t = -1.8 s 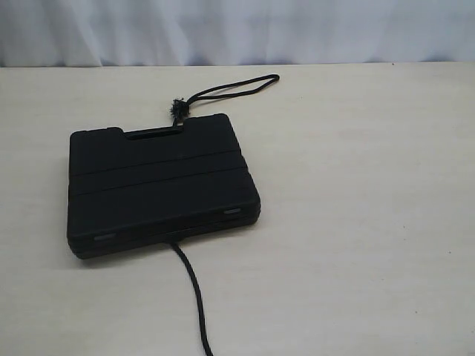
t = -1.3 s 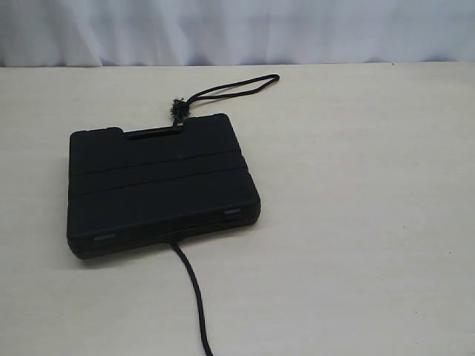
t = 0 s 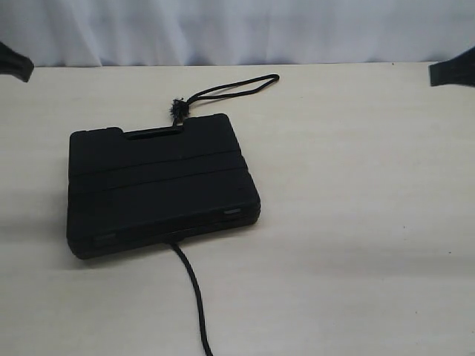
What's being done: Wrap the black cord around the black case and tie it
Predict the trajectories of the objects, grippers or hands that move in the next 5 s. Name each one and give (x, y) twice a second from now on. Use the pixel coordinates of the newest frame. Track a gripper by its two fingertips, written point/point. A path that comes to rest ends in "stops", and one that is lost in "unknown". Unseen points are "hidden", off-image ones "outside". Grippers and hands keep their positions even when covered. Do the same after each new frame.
black plastic case: (162, 185) (162, 185) (162, 185) (167, 191) (170, 195) (170, 194) (169, 194) (169, 194) (173, 192) (182, 190) (189, 189)
black cord with knotted loop: (196, 191) (196, 191) (196, 191) (184, 190) (173, 190) (169, 191) (168, 191) (168, 191) (171, 191) stops
robot's left gripper: outside (33, 138)/(33, 138) (58, 171)/(58, 172) (89, 149)/(89, 149) (134, 126)/(134, 126) (96, 110)/(96, 110) (109, 160)/(109, 160) (99, 172)/(100, 172) (101, 179)/(102, 179) (126, 162)/(126, 162) (123, 134)/(123, 134)
robot's right gripper: (458, 73)/(463, 72) (327, 124)/(330, 123) (271, 170)/(274, 168) (246, 225)/(248, 222) (198, 264)/(200, 261) (260, 142)/(263, 140) (246, 122)/(256, 118) (213, 155)/(238, 141) (215, 158)/(222, 155) (224, 156)/(233, 153) (232, 161)/(241, 159)

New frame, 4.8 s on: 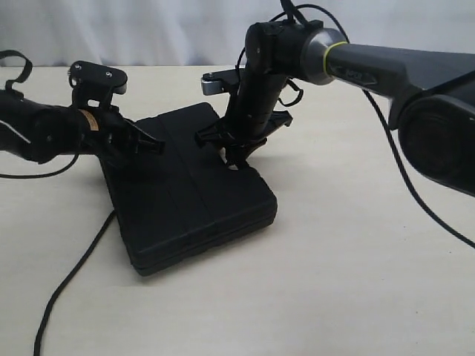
black plastic case: (187, 188) (192, 189) (191, 171) (180, 166) (182, 166) (187, 163) (191, 158) (180, 152) (174, 149) stops
black cord with knotted loop: (172, 190) (174, 190) (174, 188) (174, 188) (173, 188) (173, 181) (178, 168) stops
robot's left gripper: (137, 144)/(137, 145) (96, 121)/(96, 121) (86, 152)/(86, 152) (74, 205)/(75, 205) (107, 246)/(107, 246) (81, 213)/(81, 213) (59, 138)/(60, 138) (130, 179)/(134, 184) (152, 196)/(180, 248) (172, 181)/(205, 232) (178, 203)/(203, 241)
robot's right gripper: (229, 161)/(238, 159) (238, 162)/(247, 160) (234, 134)/(245, 132) (214, 120)/(227, 118) (217, 116)/(231, 114) (227, 111)/(241, 108) (217, 103)/(232, 102) (198, 89)/(213, 91) (186, 87)/(201, 89) stops

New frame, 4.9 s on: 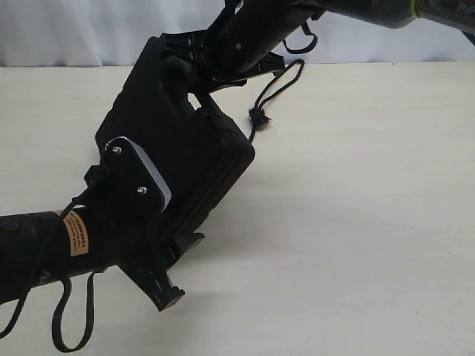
black plastic case: (174, 150) (174, 150) (173, 151) (173, 151) (174, 152) (172, 151) (169, 151) (165, 150) (164, 150) (164, 153) (165, 156)
robot's left gripper: (178, 204)/(202, 242) (181, 197)/(206, 235) (189, 164)/(217, 212) (187, 229)/(203, 269) (136, 177)/(170, 199) (146, 206)/(193, 243) (150, 185)/(213, 229) (137, 168)/(200, 203) (137, 169)/(190, 198) (136, 174)/(187, 205) (139, 185)/(189, 214)
robot's right gripper: (187, 86)/(202, 88) (188, 89)/(203, 90) (188, 90)/(204, 91) (189, 91)/(204, 93) (189, 92)/(204, 93) (185, 92)/(201, 93) (182, 91)/(198, 93) (178, 89)/(193, 93) (203, 73)/(249, 75) (272, 92)/(303, 92) (256, 113)/(283, 113)

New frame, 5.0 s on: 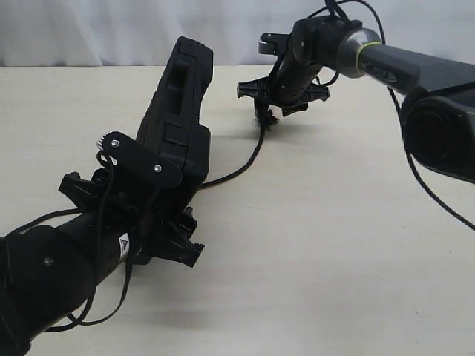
black plastic case: (165, 156) (166, 157) (170, 161) (170, 161) (170, 161) (170, 161) (174, 165) (185, 180) stops
black cord with knotted loop: (182, 172) (186, 180) (191, 203) (200, 204) (197, 204) (194, 204) (182, 199) (174, 197) stops
robot's left gripper: (139, 185)/(189, 214) (140, 186)/(190, 216) (129, 195)/(176, 228) (130, 196)/(176, 228) (130, 196)/(176, 228) (130, 196)/(177, 228) (131, 197)/(176, 232) (151, 210)/(202, 256) (161, 203)/(215, 253) (94, 109)/(167, 147) (53, 22)/(126, 28)
robot's right gripper: (256, 113)/(283, 113) (273, 118)/(279, 116) (311, 192)/(330, 183) (318, 152)/(340, 148) (322, 165)/(325, 164) (274, 185)/(276, 181) (252, 160)/(255, 156) (232, 150)/(235, 147) stops

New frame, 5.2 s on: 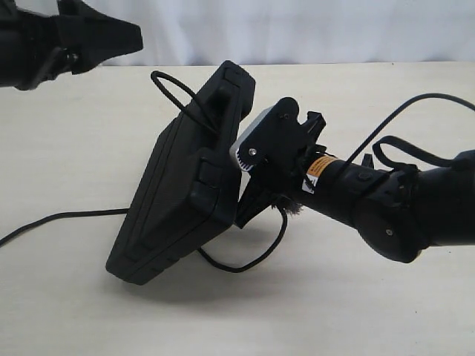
black plastic case: (185, 180) (185, 180) (185, 182) (190, 198) (214, 234) stops
robot's left gripper: (91, 52)/(139, 38) (158, 97)/(180, 67) (172, 99)/(187, 86) (180, 93)/(180, 93) (180, 95)/(180, 95) (178, 104)/(179, 104) (177, 104)/(178, 104) (162, 89)/(176, 94) (63, 26)/(86, 33) outside (20, 187)/(26, 196)
robot's right gripper: (234, 153)/(237, 150) (234, 153)/(237, 150) (234, 153)/(237, 150) (240, 189)/(272, 146) (262, 157)/(301, 127) (231, 202)/(246, 159) (238, 183)/(245, 164) (238, 179)/(240, 174) (235, 177)/(237, 173) stops

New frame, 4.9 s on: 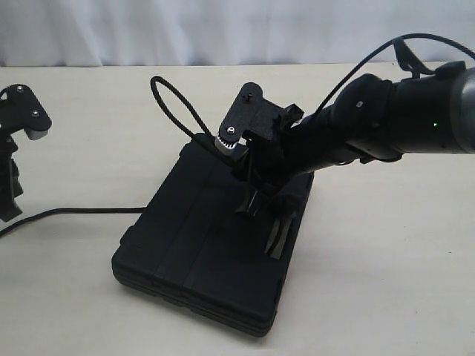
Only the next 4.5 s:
black cord with knotted loop: (172, 192) (172, 192) (172, 190) (174, 182) (176, 172) (170, 172) (166, 173) (172, 173) (179, 174) (187, 175)
robot's left gripper: (16, 193)/(17, 195) (10, 212)/(24, 231) (24, 218)/(28, 221) (87, 165)/(89, 165) (76, 130)/(77, 129) (84, 109)/(85, 108) (89, 107)/(89, 106) (132, 125)/(133, 124) (138, 128)/(139, 126) (135, 125)/(135, 124)
robot's right gripper: (235, 175)/(238, 171) (235, 177)/(237, 172) (235, 178)/(237, 173) (235, 178)/(237, 173) (234, 180)/(236, 176) (205, 193)/(206, 188) (204, 188)/(205, 183) (203, 189)/(206, 178) (196, 196)/(210, 145) (195, 186)/(232, 150)

